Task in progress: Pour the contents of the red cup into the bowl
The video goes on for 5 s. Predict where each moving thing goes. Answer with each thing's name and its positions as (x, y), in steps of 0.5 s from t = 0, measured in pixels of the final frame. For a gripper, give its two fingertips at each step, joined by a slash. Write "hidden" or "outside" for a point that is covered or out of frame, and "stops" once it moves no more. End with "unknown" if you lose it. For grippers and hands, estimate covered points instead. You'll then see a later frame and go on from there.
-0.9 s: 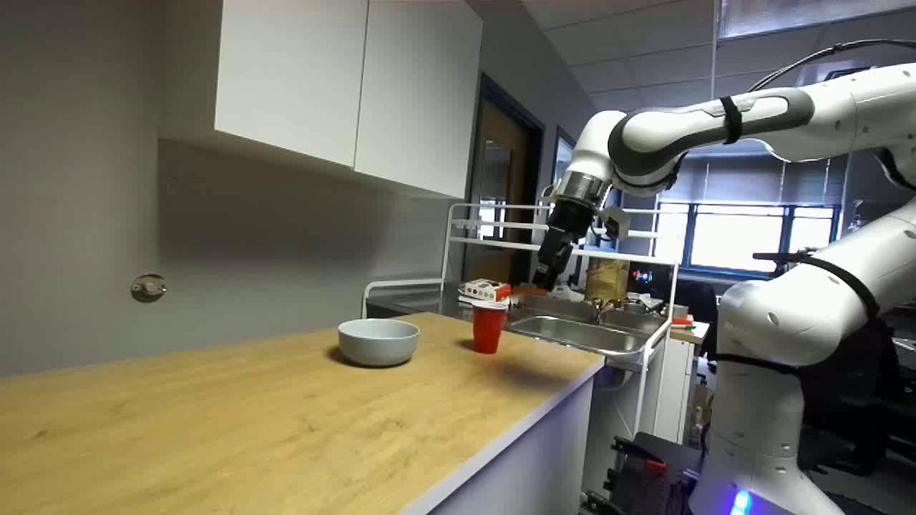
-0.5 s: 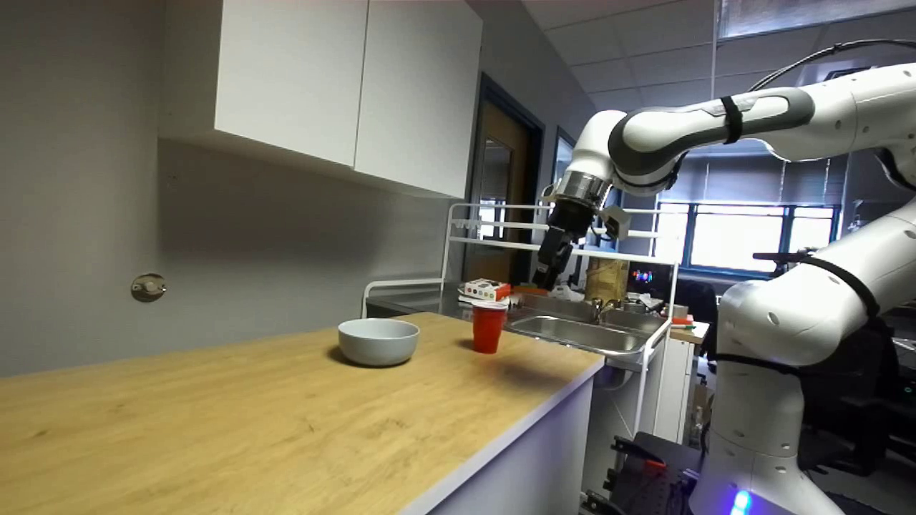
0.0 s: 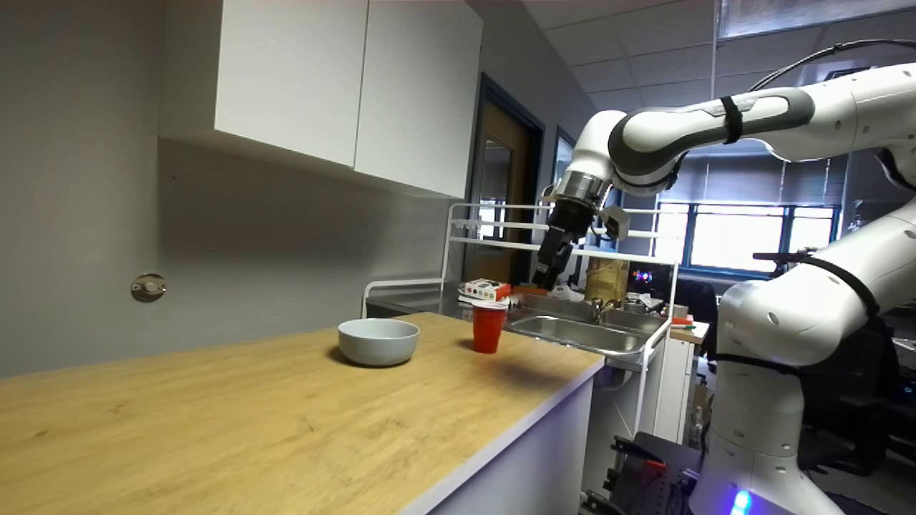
red plastic cup: (488, 326) (488, 326) (488, 326) (488, 326) (490, 326) (492, 325) (494, 325) (489, 321) (473, 311) (452, 300) (430, 296)
gripper: (545, 289)/(537, 285) (537, 285)/(525, 282) (519, 271)/(500, 268) (518, 265)/(493, 262) (520, 286)/(493, 285) (523, 309)/(496, 309) (516, 318)/(505, 318) (502, 313)/(502, 313) (487, 302)/(487, 302) (464, 287)/(463, 287) (439, 279)/(438, 279)

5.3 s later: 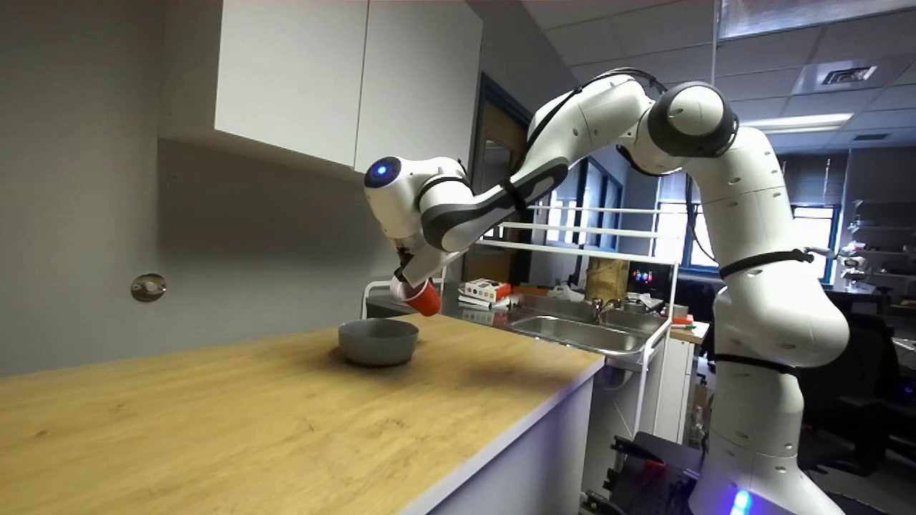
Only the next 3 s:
red plastic cup: (418, 295) (410, 284) hidden hidden hidden (438, 246) (439, 243)
gripper: (429, 279)/(428, 279) (417, 266)/(416, 267) (413, 258)/(413, 258) (422, 247)/(421, 247) (434, 235)/(433, 235) (437, 230)/(437, 231) (438, 227)/(438, 227)

